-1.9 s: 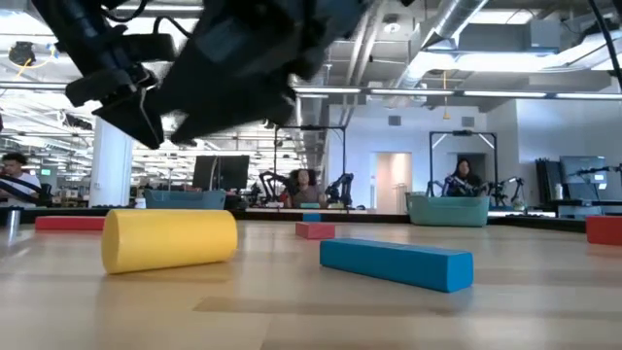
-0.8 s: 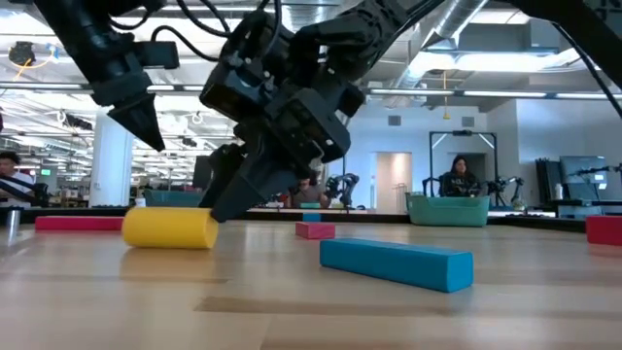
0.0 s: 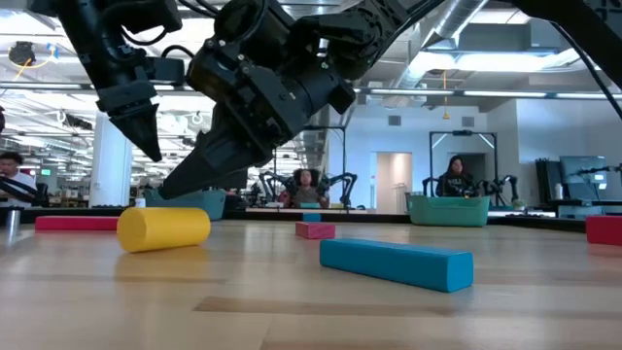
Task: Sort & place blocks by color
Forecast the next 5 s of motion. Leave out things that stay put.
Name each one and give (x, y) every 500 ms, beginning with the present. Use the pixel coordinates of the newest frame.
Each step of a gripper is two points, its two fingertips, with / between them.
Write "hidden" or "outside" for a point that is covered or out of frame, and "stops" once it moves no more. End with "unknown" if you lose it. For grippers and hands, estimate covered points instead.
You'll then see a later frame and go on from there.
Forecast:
yellow cylinder block: (163, 229) (186, 230) (186, 208) (171, 170) (176, 130) (200, 96) (218, 96) (233, 106) (238, 105) (244, 103) (235, 120)
robot's left gripper: (157, 157)/(158, 159) (157, 157)/(158, 159) (160, 155)/(161, 158) (193, 82)/(200, 76) (148, 68)/(161, 59) (165, 65)/(179, 55) (210, 93)/(222, 81) (242, 115)/(248, 99) (262, 118)/(266, 95) (263, 108)/(265, 94) (250, 116)/(252, 109)
robot's right gripper: (173, 180)/(166, 191) (195, 201)/(178, 213) (214, 230)/(197, 234) (195, 219)/(191, 221) (181, 127)/(185, 131) (201, 89)/(206, 95) (221, 104)/(225, 106) (240, 109)/(246, 109) (255, 115)/(262, 114) (257, 111)/(264, 110) (263, 128)/(276, 129)

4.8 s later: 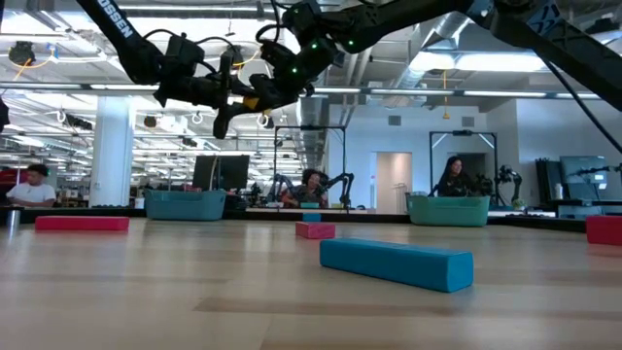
yellow cylinder block: (248, 102) (215, 148) (182, 193) hidden hidden hidden hidden hidden hidden hidden hidden
blue half-round block: (312, 219) (312, 219) (312, 219) (312, 219) (310, 219) (298, 219) (286, 219) (276, 219) (276, 219) (273, 219) (259, 219)
robot's left gripper: (262, 107)/(263, 99) (210, 168)/(215, 163) (175, 188)/(187, 185) (201, 178)/(212, 169) (221, 168)/(230, 160) (231, 155)/(239, 146) (245, 147)/(248, 140) (271, 148)/(272, 145) (281, 195)/(285, 190) (273, 216)/(289, 213) (269, 226)/(277, 225)
robot's right gripper: (256, 111)/(265, 110) (285, 153)/(296, 157) (289, 167)/(300, 171) (303, 198)/(319, 202) (301, 211)/(327, 216) (315, 213)/(333, 217) (302, 195)/(311, 198) (307, 146)/(312, 148) (362, 146)/(366, 149) (385, 166)/(389, 169) (374, 158)/(378, 162)

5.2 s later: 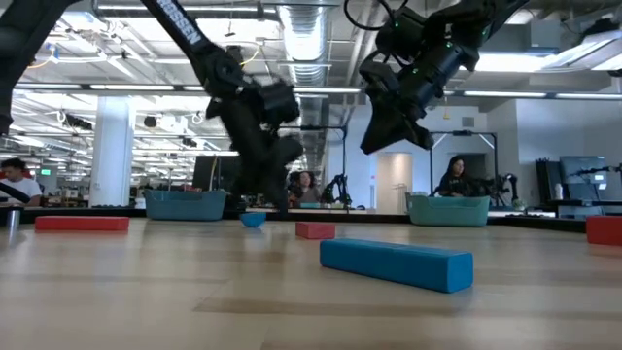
blue half-round block: (253, 220) (252, 220) (253, 220) (258, 218) (294, 180) (324, 140) (341, 118) (434, 184) hidden hidden hidden
robot's left gripper: (286, 215)/(286, 214) (295, 166)/(297, 165) (256, 213)/(253, 209) (249, 224)/(247, 225) (286, 188)/(286, 188) (334, 128)/(332, 128) (336, 123)/(336, 124) (298, 150)/(303, 149) (282, 162)/(290, 158) (315, 145)/(326, 133) (301, 96)/(308, 84)
robot's right gripper: (360, 147)/(364, 152) (352, 140)/(356, 145) (350, 142)/(354, 147) (350, 143)/(355, 148) (348, 141)/(357, 150) (329, 117)/(347, 140) (335, 124)/(340, 131) (425, 186)/(431, 187) (430, 200)/(452, 201) (396, 170)/(415, 173) (363, 146)/(385, 162)

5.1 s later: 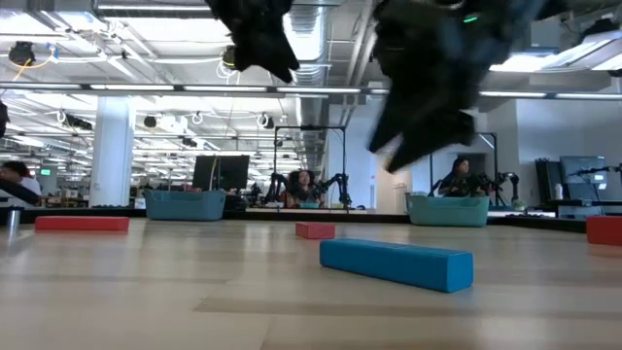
long blue rectangular block: (397, 264) (397, 264) (397, 263) (411, 253) (411, 188) (404, 112) (456, 150) (465, 167) (461, 190) (457, 194) (455, 197)
robot's left gripper: (290, 80)/(296, 69) (267, 98)/(268, 80) (237, 81)/(233, 62) (202, 86)/(200, 74) (182, 77)/(183, 67) (189, 72)/(194, 59) (227, 80)/(232, 68) (277, 100)/(286, 87) (262, 106)/(274, 96) (265, 101)/(278, 90) (269, 81)/(281, 69)
robot's right gripper: (368, 149)/(387, 169) (431, 199)/(453, 216) (377, 266)/(412, 266) (406, 267)/(415, 266) (406, 171)/(414, 173) (382, 103)/(389, 111) (462, 150)/(471, 153) (456, 161)/(462, 161) (460, 200)/(463, 198) (449, 198)/(450, 195) (449, 199)/(451, 196)

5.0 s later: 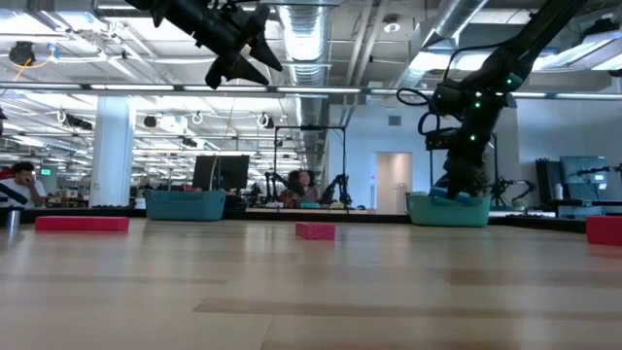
small blue block: hidden hidden hidden hidden hidden hidden hidden hidden hidden (480, 177) (461, 185)
robot's left gripper: (270, 82)/(282, 69) (258, 68)/(269, 55) (236, 46)/(242, 31) (210, 58)/(209, 34) (201, 46)/(199, 20) (195, 63)/(193, 39) (189, 76)/(189, 55) (191, 78)/(190, 59) (189, 81)/(189, 64) (188, 92)/(196, 84) (193, 95)/(208, 83)
robot's right gripper: (449, 199)/(451, 196) (452, 189)/(462, 183) (449, 133)/(468, 141) (583, 131)/outside outside outside outside outside outside (498, 177)/(507, 179) (449, 183)/(458, 184)

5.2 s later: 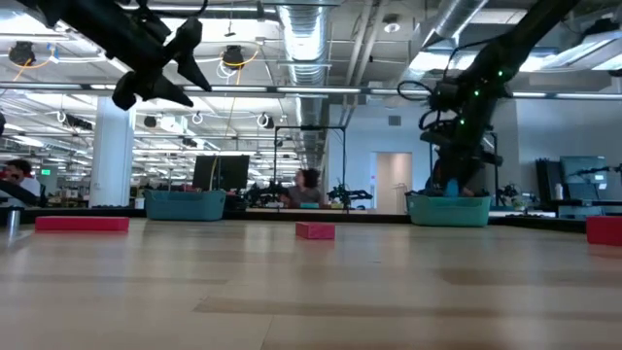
red cube block: (606, 230) (606, 230) (606, 230) (607, 230) (607, 230) (607, 230) (603, 230) (504, 202) (350, 125) (322, 66) (321, 54)
robot's left gripper: (194, 103)/(210, 90) (207, 103)/(223, 89) (209, 100)/(223, 85) (208, 108)/(220, 91) (210, 106)/(219, 90) (211, 106)/(219, 93) (211, 110)/(219, 97) (213, 106)/(222, 93) (231, 61)/(239, 50) (254, 51)/(257, 36) (306, 39)/(308, 19)
robot's right gripper: (442, 187)/(450, 189) (440, 205)/(460, 209) (421, 174)/(441, 181) (436, 169)/(458, 170) (490, 169)/(512, 177) (611, 197)/outside (619, 231)/outside (499, 218)/(506, 221) (329, 104)/(334, 116) (321, 56)/(322, 70) (315, 32)/(315, 47)

